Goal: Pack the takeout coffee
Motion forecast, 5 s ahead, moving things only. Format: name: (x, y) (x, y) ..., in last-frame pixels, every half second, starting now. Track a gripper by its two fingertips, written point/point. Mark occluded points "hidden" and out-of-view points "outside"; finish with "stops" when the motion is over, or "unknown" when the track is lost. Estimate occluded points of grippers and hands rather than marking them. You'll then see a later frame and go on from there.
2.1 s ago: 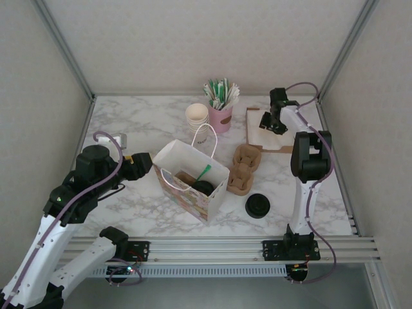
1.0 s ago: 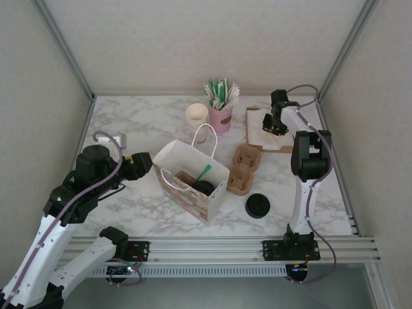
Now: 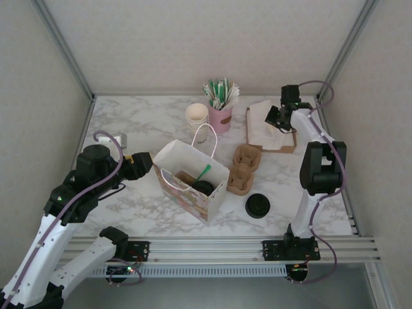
white paper napkin: (269, 124) (262, 107) (256, 89) (235, 89) (205, 101) (186, 117) (185, 135) (185, 148) (186, 158) (187, 163) (191, 168)
robot's right gripper: (272, 122)/(273, 122) (282, 111)/(282, 111) (273, 93)/(273, 93) (238, 89)/(238, 89) (199, 109)/(199, 109) (192, 125)/(192, 125) (189, 139)/(189, 139) (189, 154)/(189, 153) (186, 165)/(186, 165) (186, 170)/(186, 170) (201, 172)/(201, 172)

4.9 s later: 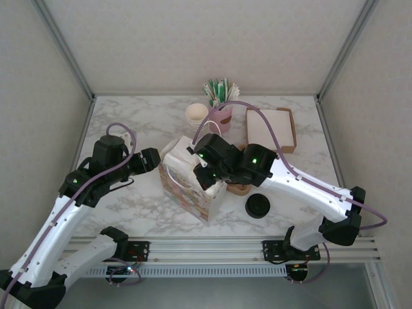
white paper napkin: (191, 167) (192, 173) (192, 175) (192, 176) (192, 177) (192, 175) (193, 173) stops
robot's left gripper: (141, 158)/(158, 154) (141, 158)/(158, 154) (141, 158)/(158, 154) (141, 158)/(157, 154) (140, 158)/(157, 154) (140, 158)/(157, 154) (139, 158)/(156, 154) (129, 152)/(150, 147) (92, 150)/(118, 138) (79, 159)/(102, 140) (81, 172)/(100, 153)
robot's right gripper: (199, 172)/(199, 172) (199, 174)/(199, 174) (191, 177)/(191, 177) (192, 179)/(192, 179) (194, 179)/(194, 179) (193, 174)/(196, 171) (192, 166)/(199, 161) (216, 148)/(231, 137) (228, 146)/(256, 129) (262, 128)/(290, 125) (279, 138)/(303, 143)

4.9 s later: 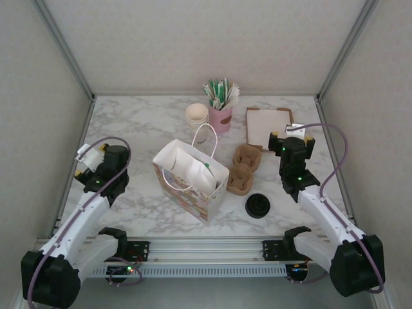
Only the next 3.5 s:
robot's left gripper: (80, 170)/(99, 150) (92, 163)/(113, 149) (106, 157)/(129, 150) (116, 153)/(139, 148) stops
robot's right gripper: (278, 134)/(304, 137) (279, 147)/(302, 152) (274, 145)/(297, 148) (270, 146)/(292, 148) (269, 146)/(291, 147) (267, 149)/(289, 150) stops

